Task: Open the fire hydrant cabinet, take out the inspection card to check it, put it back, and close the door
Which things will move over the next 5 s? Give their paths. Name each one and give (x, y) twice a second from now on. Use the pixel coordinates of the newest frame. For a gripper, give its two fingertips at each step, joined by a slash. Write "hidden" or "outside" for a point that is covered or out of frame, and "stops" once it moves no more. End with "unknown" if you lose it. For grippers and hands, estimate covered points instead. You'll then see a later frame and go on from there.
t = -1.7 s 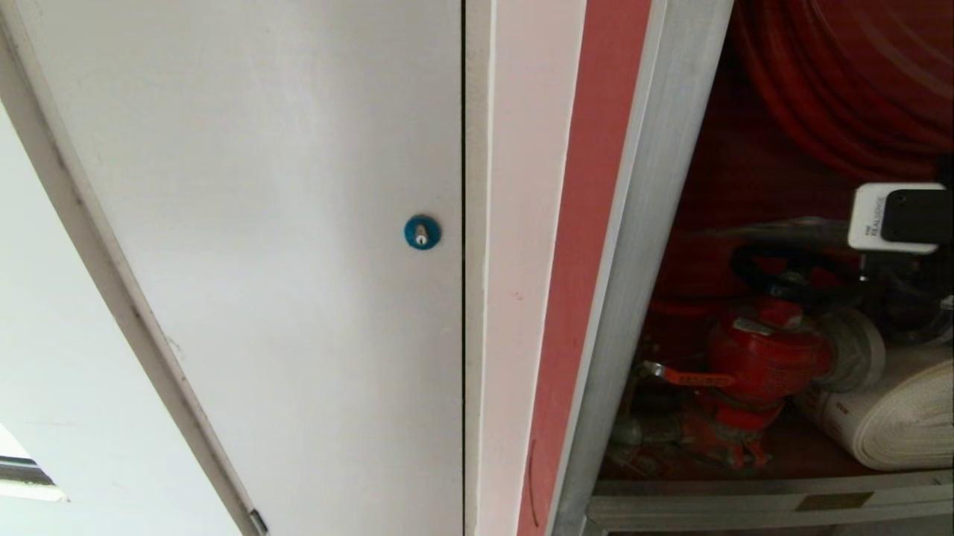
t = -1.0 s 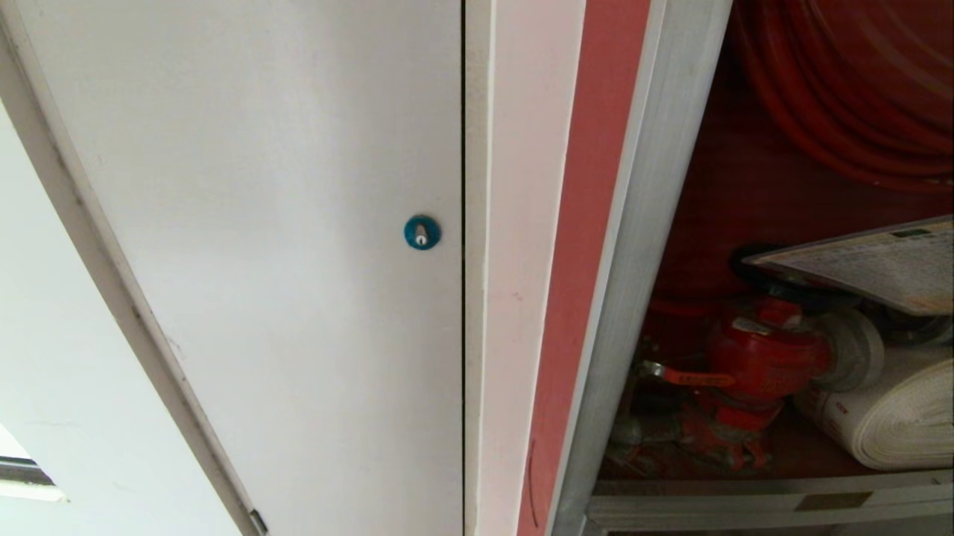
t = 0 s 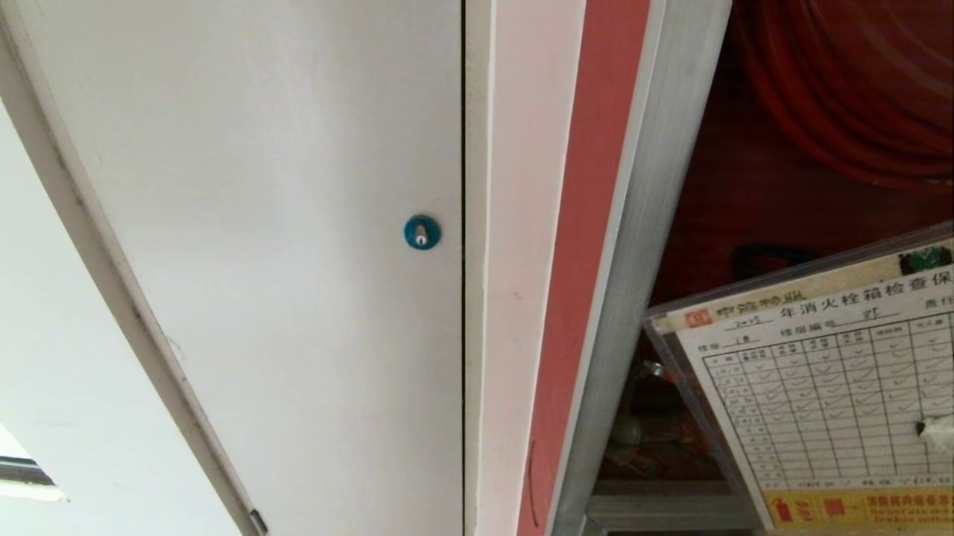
laminated inspection card: (847, 393) (772, 361) (696, 336) (638, 324) (603, 326) (596, 323) (594, 309) (594, 308) (623, 302) (641, 296) (645, 294)
black robot gripper: (917, 427)/(923, 435) (810, 398)/(817, 405) (722, 377)/(729, 384) (660, 367)/(668, 373) (625, 365)/(632, 371) (620, 359)/(627, 365) (621, 347)/(628, 353) (630, 356)/(637, 362) (667, 364)/(674, 370) (691, 365)/(699, 371) (699, 367)/(706, 373)

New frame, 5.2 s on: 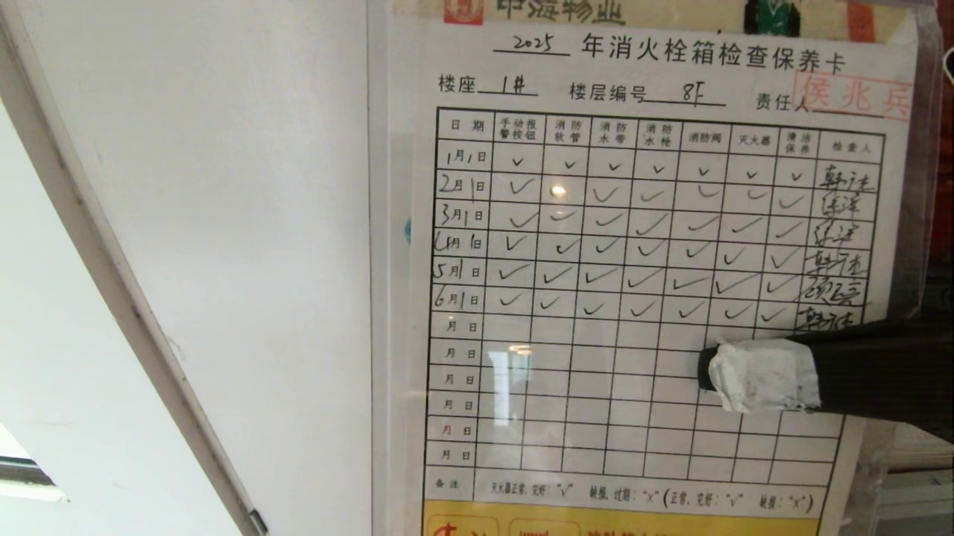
laminated inspection card: (645, 295) (669, 300) (754, 341) (836, 292) (918, 243) (884, 211) (850, 180) (830, 205) (810, 230) (794, 250) (791, 251)
black robot gripper: (699, 368)/(707, 374) (705, 363)/(713, 369) (774, 381)/(781, 387) outside outside outside (903, 179)/(903, 191) (874, 203)/(874, 216) (844, 228)/(844, 241) (819, 247)/(819, 261) (816, 244)/(815, 262)

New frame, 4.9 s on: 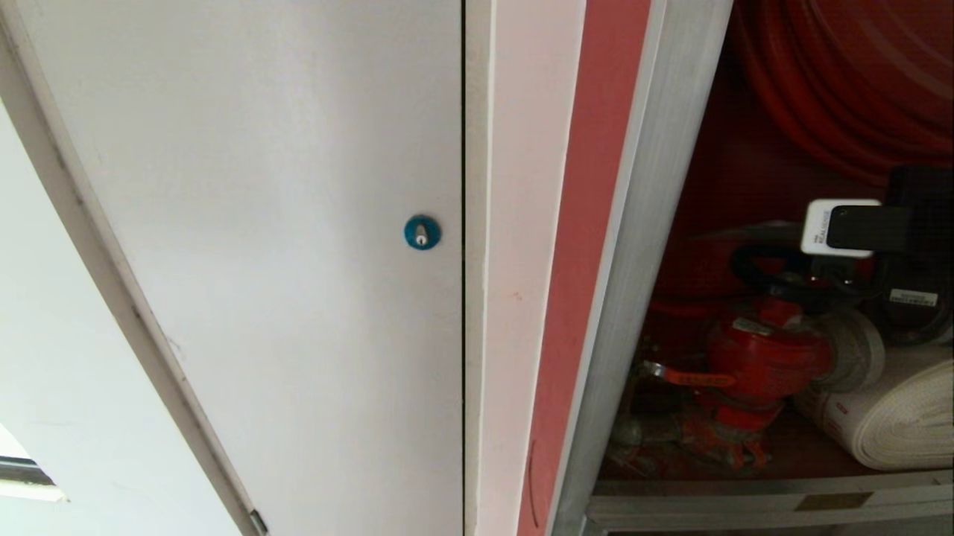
laminated inspection card: (790, 250) (801, 257) (811, 265) (818, 270) stops
black robot gripper: (814, 247)/(814, 261) (830, 225)/(823, 272) (846, 202)/(832, 283) (866, 180)/(844, 287) (895, 169)/(868, 290) (917, 176)/(890, 304) outside outside outside outside outside

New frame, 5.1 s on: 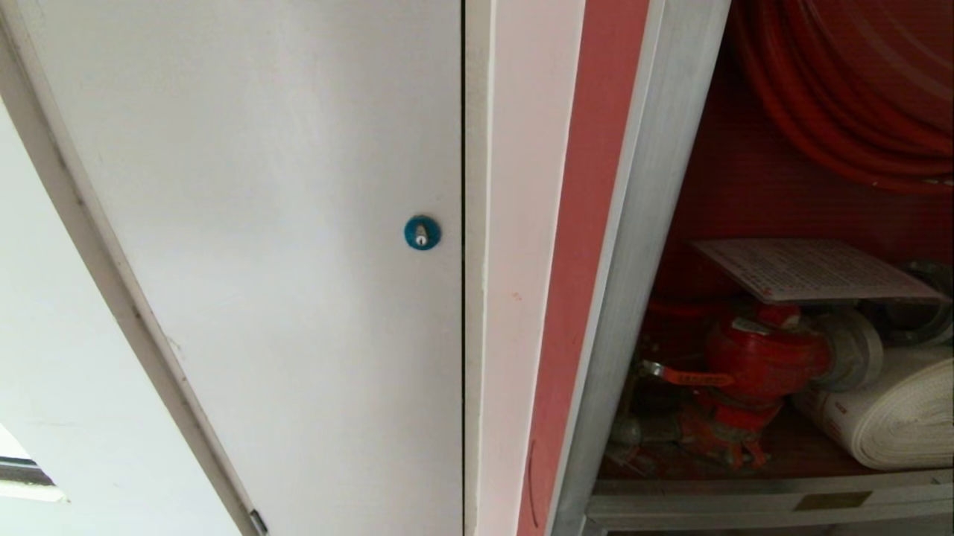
laminated inspection card: (818, 270) (818, 270) (818, 270) (818, 270) (818, 270) (818, 270) (818, 270) (805, 262) (786, 253) (767, 243) (734, 225)

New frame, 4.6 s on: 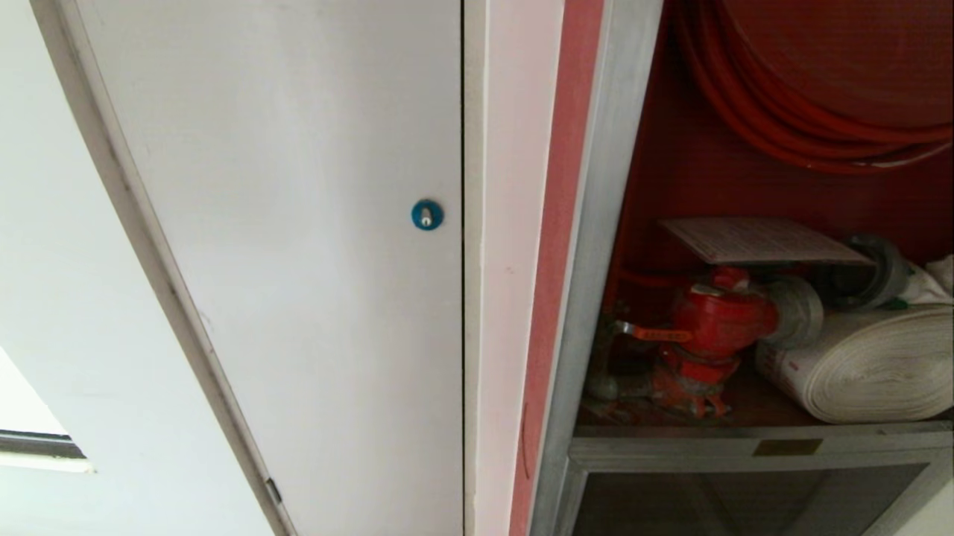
laminated inspection card: (763, 241) (727, 221) (691, 201) (661, 184) (655, 181) (649, 178) stops
metal-framed glass cabinet door: hidden hidden hidden (916, 273) (912, 259) (907, 246) (905, 238) stops

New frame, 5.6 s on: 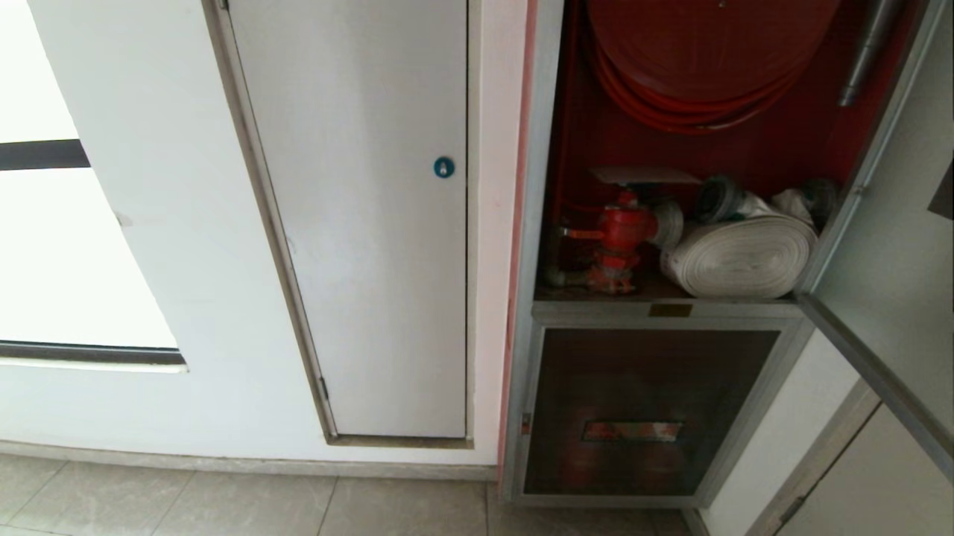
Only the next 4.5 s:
metal-framed glass cabinet door: (905, 238) (905, 238) (905, 238) (905, 238) (902, 241) (897, 236) (891, 229) (883, 223) (844, 209) (768, 164)
black robot gripper: outside outside outside outside outside outside outside outside (890, 168)/(886, 176) (751, 165)/(748, 176)

